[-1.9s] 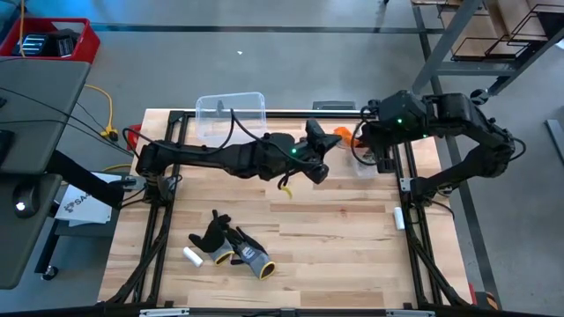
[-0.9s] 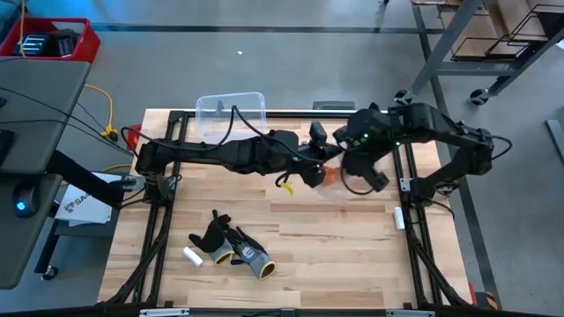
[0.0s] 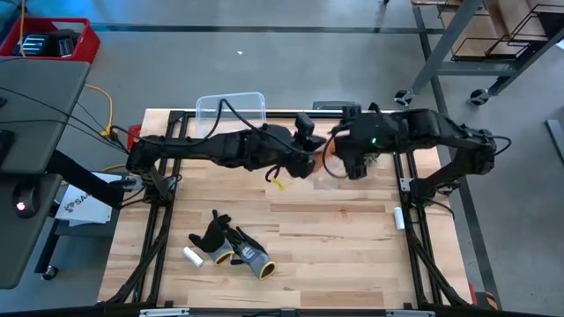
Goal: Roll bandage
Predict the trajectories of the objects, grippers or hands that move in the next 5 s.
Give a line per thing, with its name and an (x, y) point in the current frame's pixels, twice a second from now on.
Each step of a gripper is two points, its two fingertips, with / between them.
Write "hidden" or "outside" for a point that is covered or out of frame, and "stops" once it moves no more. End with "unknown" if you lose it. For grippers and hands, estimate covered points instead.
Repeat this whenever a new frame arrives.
orange bandage roll: (324, 156) (308, 129) (285, 107) (285, 100) (286, 94) (286, 93) (289, 94) (293, 98) (297, 110) (300, 137) (302, 149)
clear zip bag: (328, 164) (309, 139) (289, 111) (290, 107) (290, 101) (290, 98) (292, 98) (295, 99) (300, 111) (307, 137) (310, 149)
robot's left gripper: (327, 141)/(327, 141) (305, 118)/(305, 118) (281, 81)/(281, 81) (284, 79)/(284, 79) (284, 73)/(284, 73) (282, 70)/(282, 70) (284, 69)/(284, 69) (285, 71)/(285, 71) (272, 84)/(274, 88) (269, 99)/(272, 105) (276, 132)/(276, 138)
robot's right gripper: (330, 154)/(328, 137) (328, 142)/(331, 126) (304, 112)/(312, 105) (294, 102)/(301, 97) (294, 100)/(299, 97) (299, 93)/(305, 91) (300, 89)/(305, 88) (303, 88)/(303, 88) (318, 82)/(318, 82) (319, 107)/(319, 107) (327, 130)/(327, 130)

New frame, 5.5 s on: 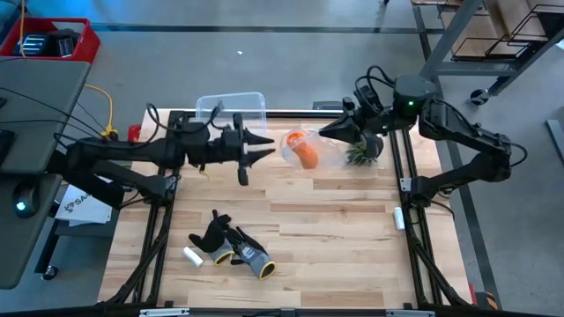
orange bandage roll: (303, 151) (298, 152) (295, 152) (290, 155) (276, 169) (265, 162) (261, 119) (257, 123) (256, 128) (261, 136) (262, 144)
clear zip bag: (311, 150) (307, 151) (304, 151) (298, 154) (282, 167) (267, 159) (258, 117) (253, 119) (253, 123) (258, 129) (260, 135)
robot's left gripper: (274, 141)/(275, 149) (275, 147)/(277, 160) (275, 146)/(277, 158) (276, 153)/(276, 157) (258, 155)/(258, 155) (259, 155)/(259, 155) (244, 107)/(244, 107) (235, 108)/(235, 108) (229, 110)/(229, 110) (230, 114)/(230, 114) (237, 117)/(237, 117)
robot's right gripper: (321, 131)/(321, 131) (317, 129)/(317, 129) (312, 131)/(312, 131) (312, 131)/(312, 131) (319, 154)/(319, 154) (320, 155)/(320, 155) (300, 149)/(304, 140) (277, 141)/(278, 130) (277, 139)/(278, 128) (277, 137)/(275, 127) (286, 152)/(279, 142)

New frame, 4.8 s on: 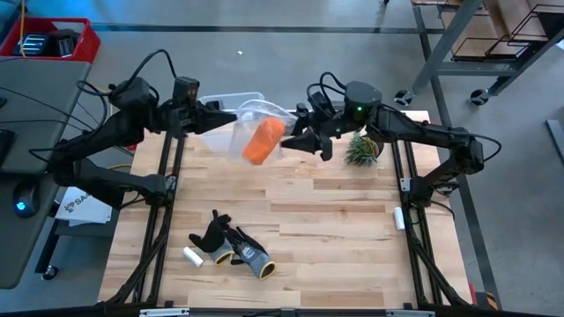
orange bandage roll: (264, 140) (263, 138) (256, 151) (269, 161) (267, 158) (252, 131) (240, 113) (231, 122) (236, 130) (235, 130) (239, 149)
clear zip bag: (261, 132) (261, 130) (248, 140) (257, 153) (256, 153) (246, 128) (237, 113) (233, 124) (238, 131) (238, 131) (241, 150)
clear plastic container: (231, 121) (231, 121) (231, 121) (231, 121) (231, 121) (231, 121) (231, 121) (231, 121) (231, 121) (231, 121) (233, 141)
robot's left gripper: (236, 115)/(236, 115) (239, 114)/(239, 114) (242, 112)/(242, 112) (234, 158)/(234, 158) (233, 153)/(233, 153) (223, 111)/(223, 111) (224, 106)/(224, 106) (219, 114)/(220, 116) (215, 82)/(223, 85) (220, 88)/(228, 88) (223, 115)/(224, 115)
robot's right gripper: (280, 142)/(276, 132) (283, 148)/(277, 138) (275, 157)/(275, 157) (293, 149)/(293, 149) (293, 147)/(293, 147) (304, 135)/(304, 135) (304, 135)/(304, 135) (303, 138)/(303, 138) (294, 131)/(294, 131) (279, 147)/(279, 147) (287, 152)/(287, 152)

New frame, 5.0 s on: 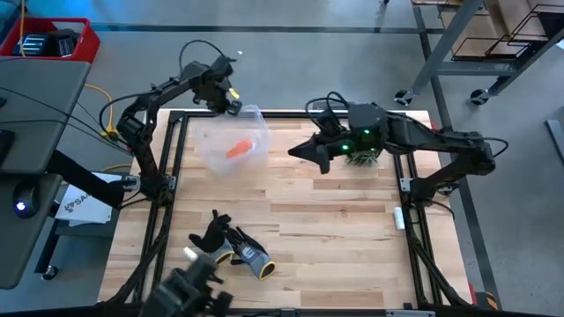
orange bandage roll: (239, 149) (258, 185) (269, 206) (269, 206) (269, 206) (269, 206) (280, 208) (284, 208) stops
clear zip bag: (241, 150) (260, 185) (271, 207) (271, 207) (271, 207) (271, 207) (282, 209) (286, 209) stops
clear plastic container: (233, 141) (254, 174) (266, 195) (266, 195) (266, 195) (266, 195) (278, 197) (282, 197) stops
robot's left gripper: (223, 115)/(224, 115) (270, 148)/(270, 148) (258, 143)/(258, 143) (224, 189)/(224, 189) (203, 195)/(203, 195) (226, 198)/(226, 198) (245, 202)/(245, 202) (244, 196)/(244, 196) (237, 180)/(237, 180) (230, 182)/(230, 182) (230, 189)/(230, 189)
robot's right gripper: (287, 152)/(287, 152) (307, 154)/(307, 154) (317, 160)/(317, 160) (341, 177)/(341, 177) (327, 210)/(327, 210) (318, 200)/(318, 200) (314, 192)/(314, 192) (324, 196)/(324, 196) (345, 167)/(345, 167) (356, 123)/(356, 123) (351, 132)/(351, 132)

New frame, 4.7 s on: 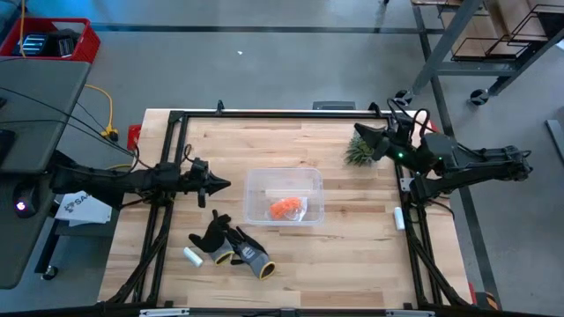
robot's left gripper: (231, 184)/(231, 184) (229, 194)/(229, 194) (229, 196)/(229, 196) (229, 196)/(229, 196) (229, 196)/(229, 196) (229, 196)/(229, 196) (226, 191)/(226, 191) (221, 186)/(221, 186) stops
robot's right gripper: (355, 124)/(355, 124) (349, 144)/(349, 144) (383, 154)/(383, 154) (359, 186)/(359, 186) (350, 183)/(350, 183) (349, 184)/(349, 184) (355, 177)/(355, 177) stops

